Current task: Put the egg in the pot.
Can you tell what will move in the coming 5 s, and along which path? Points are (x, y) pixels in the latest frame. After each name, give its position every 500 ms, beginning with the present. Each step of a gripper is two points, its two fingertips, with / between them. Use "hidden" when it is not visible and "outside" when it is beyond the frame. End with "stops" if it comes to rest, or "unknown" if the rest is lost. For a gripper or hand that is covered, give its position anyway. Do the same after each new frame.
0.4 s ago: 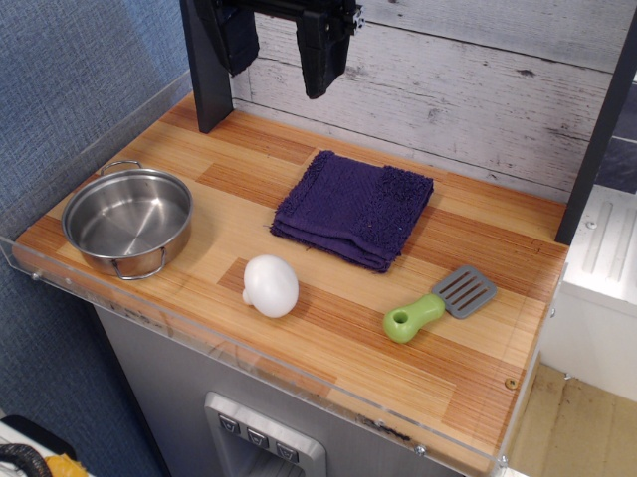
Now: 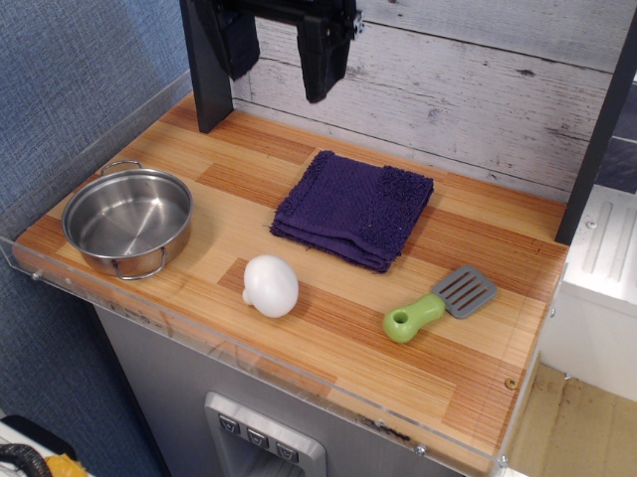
white egg: (271, 286) (271, 286) (271, 286) (271, 286) (271, 286) (271, 288) (275, 296) (278, 303) (277, 283) (213, 196) (126, 177)
black robot gripper: (238, 78)/(315, 100) (236, 139)/(310, 164) (234, 200)/(305, 227) (235, 250)/(303, 279) (246, 256)/(313, 286) (237, 270)/(302, 300) (246, 287)/(307, 316) (253, 301)/(311, 330) (251, 282)/(313, 309) (187, 193)/(252, 218) (101, 174)/(164, 197)

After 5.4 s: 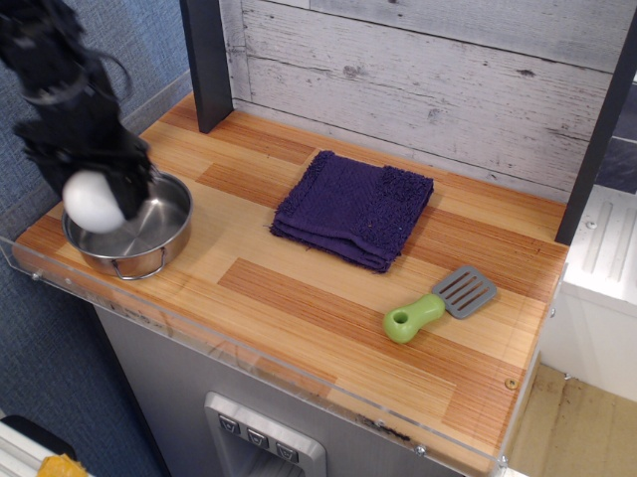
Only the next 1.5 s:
white egg: (95, 201) (143, 220) (161, 214) (162, 215)
steel pot: (128, 221) (142, 220) (146, 220) (147, 220)
black robot gripper: (68, 197)/(130, 219) (117, 221)/(176, 234) (128, 149)/(191, 162) (172, 86)/(236, 104)

